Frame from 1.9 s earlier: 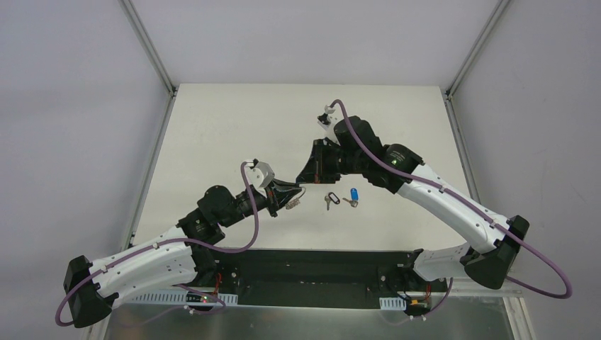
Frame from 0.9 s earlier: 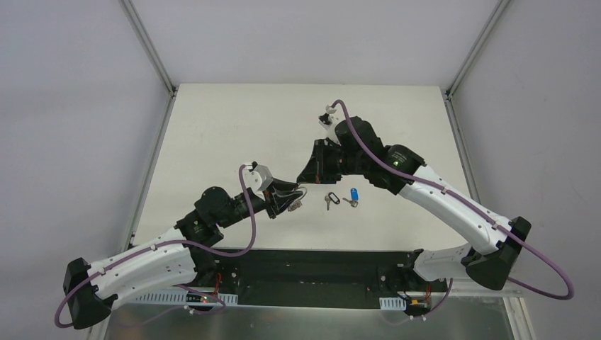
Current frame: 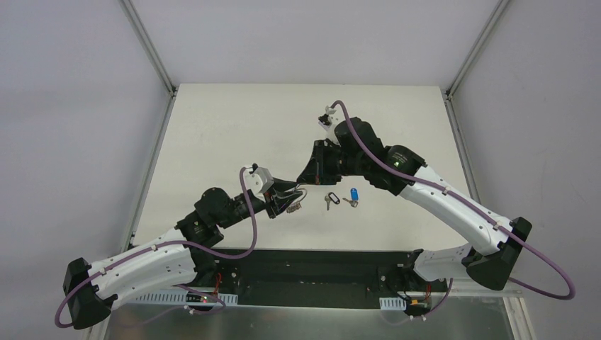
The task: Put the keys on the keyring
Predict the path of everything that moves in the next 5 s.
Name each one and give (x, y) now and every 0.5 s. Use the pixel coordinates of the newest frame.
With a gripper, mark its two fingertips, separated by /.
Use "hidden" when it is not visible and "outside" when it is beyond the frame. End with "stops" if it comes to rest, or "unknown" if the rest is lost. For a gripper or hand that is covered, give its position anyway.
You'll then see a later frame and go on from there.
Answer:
metal keyring with clips: (297, 199) (296, 199) (295, 198) (296, 198) (296, 197) (291, 194) (286, 192) (280, 188) stops
robot's left gripper: (297, 183)/(302, 191) (297, 182)/(302, 190) (299, 184)/(300, 185) (298, 183)/(299, 184) (298, 182)/(299, 184) (294, 180)/(295, 181) (286, 176)/(287, 177) (280, 177)/(281, 177) stops
robot's right gripper: (298, 180)/(298, 180) (298, 180)/(298, 180) (298, 180)/(298, 180) (297, 179)/(297, 179) (298, 179)/(298, 179) (299, 177)/(306, 176) (330, 179)/(339, 180) (334, 197)/(344, 198) (324, 185)/(335, 187) (322, 189)/(330, 189) (324, 193)/(330, 193)

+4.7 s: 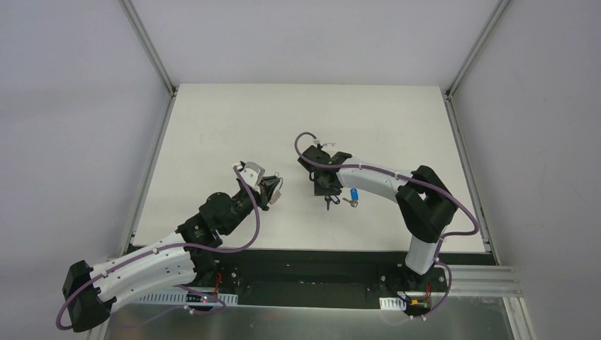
metal keyring with clips: (277, 189) (276, 189) (276, 189) (276, 189) (276, 189) (277, 191) (279, 195) (284, 200) (287, 208) (287, 214) (289, 217)
key with black tag: (332, 199) (332, 199) (332, 199) (332, 199) (332, 199) (326, 199) (318, 198) (308, 202) (295, 211) (292, 217) (292, 216)
robot's left gripper: (276, 177)/(278, 177) (276, 177)/(278, 177) (276, 176)/(277, 177) (276, 176)/(277, 177) (276, 176)/(277, 177) (276, 177)/(277, 178) (277, 181)/(278, 181) (285, 187)/(286, 188) (292, 196)/(293, 197) (294, 202)/(295, 203) (294, 205)/(294, 206)
robot's right gripper: (323, 192)/(330, 192) (325, 194)/(330, 193) (327, 193)/(329, 193) (327, 193)/(329, 193) (328, 193)/(328, 193) (325, 189)/(325, 189) (323, 189)/(323, 189) (308, 197)/(308, 197) (298, 207)/(298, 207) (294, 213)/(294, 213) (293, 212)/(293, 212)

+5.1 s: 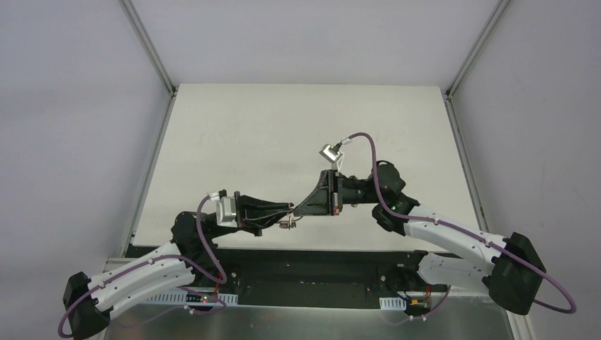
metal keyring with clips: (289, 218) (292, 218) (291, 218) (289, 218) (287, 218) (282, 208) (279, 201) stops
key with black tag: (292, 216) (290, 214) (290, 214) (290, 214) (290, 215) (296, 220) (314, 210) (326, 214) (318, 216) (317, 221) hidden
robot's left gripper: (293, 205)/(294, 207) (294, 207)/(294, 209) (293, 207)/(294, 209) (292, 207)/(293, 209) (291, 206)/(291, 208) (285, 194)/(286, 195) (279, 184)/(280, 185) stops
robot's right gripper: (293, 212)/(293, 212) (292, 209)/(292, 209) (291, 209)/(291, 209) (290, 209)/(290, 209) (290, 210)/(290, 210) (296, 210)/(296, 210) (312, 203)/(312, 203) (324, 209)/(324, 209) (316, 208)/(320, 207) (317, 210)/(324, 209) (316, 221)/(325, 218)

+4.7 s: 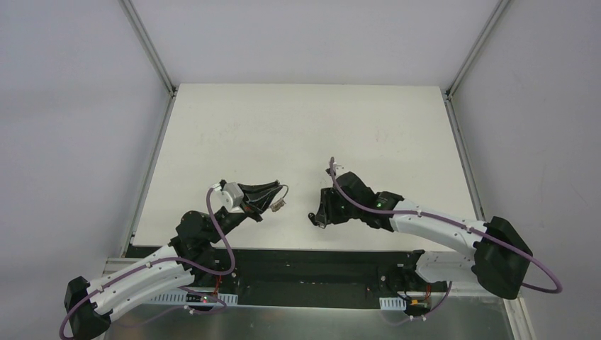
metal keyring with clips: (279, 197) (279, 197) (280, 197) (280, 198) (280, 198) (280, 198) (280, 198) (280, 198) (280, 197) (282, 203) (286, 211)
key with black tag: (317, 221) hidden hidden hidden hidden hidden hidden hidden (313, 221) (309, 228) (298, 227)
robot's left gripper: (280, 182)/(281, 184) (280, 183)/(281, 184) (280, 183)/(281, 184) (281, 183)/(282, 184) (281, 183)/(282, 185) (281, 183)/(282, 185) (281, 183)/(282, 185) (281, 183)/(282, 185) (281, 183)/(282, 185) (285, 190)/(286, 191) (289, 198)/(290, 200)
robot's right gripper: (316, 218)/(323, 216) (317, 224)/(328, 218) (315, 227)/(322, 219) (317, 229)/(322, 222) (318, 226)/(320, 224) (318, 226)/(320, 223) (316, 225)/(318, 222) (317, 225)/(317, 225) (314, 218)/(314, 218) (311, 226)/(311, 226) (298, 222)/(298, 222)

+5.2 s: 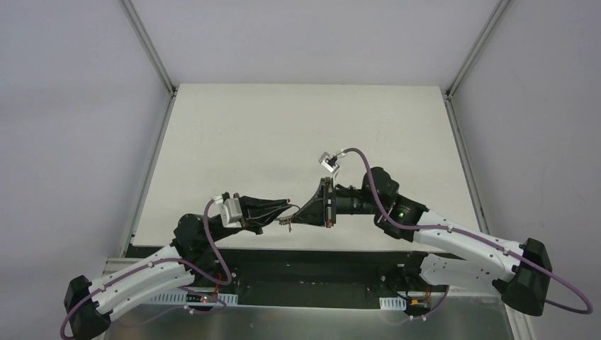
key with black tag: (291, 224) (287, 216) (286, 218) (284, 215) (283, 214) stops
robot's right gripper: (291, 219)/(291, 219) (286, 213)/(286, 213) (285, 214)/(285, 214) (283, 209)/(283, 209) (283, 208)/(283, 208) (282, 206)/(282, 206) stops

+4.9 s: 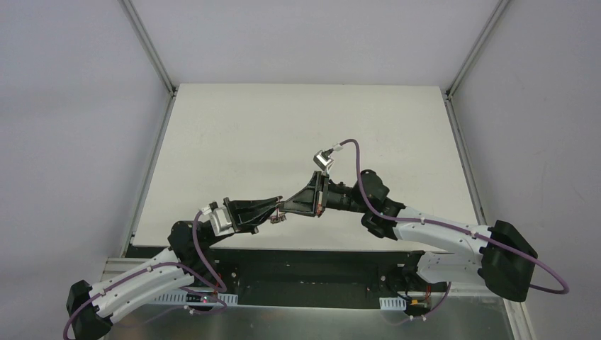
metal keyring with clips: (278, 212) (279, 213) (280, 214) (279, 213) (278, 209) (277, 207) (289, 230) (287, 220) (285, 211) (282, 200) (281, 195)
key with black tag: (279, 212) (280, 213) (281, 214) (280, 213) (279, 210) (280, 207) (291, 167) (304, 182) (317, 196) (319, 206) (321, 206)
robot's left gripper: (283, 199)/(284, 201) (284, 201)/(284, 202) (285, 204)/(285, 206) (285, 204)/(286, 206) (284, 198)/(284, 200) (284, 196)/(285, 198) (294, 218)/(294, 220) (293, 214)/(294, 216) (288, 199)/(289, 201) (285, 189)/(286, 190) (281, 181)/(283, 182)
robot's right gripper: (279, 205)/(279, 205) (280, 205)/(280, 205) (281, 207)/(281, 207) (280, 207)/(280, 207) (278, 201)/(278, 201) (279, 198)/(279, 198) (286, 156)/(286, 156) (294, 170)/(294, 170) (318, 188)/(318, 188) (317, 200)/(317, 200) (323, 198)/(323, 198)

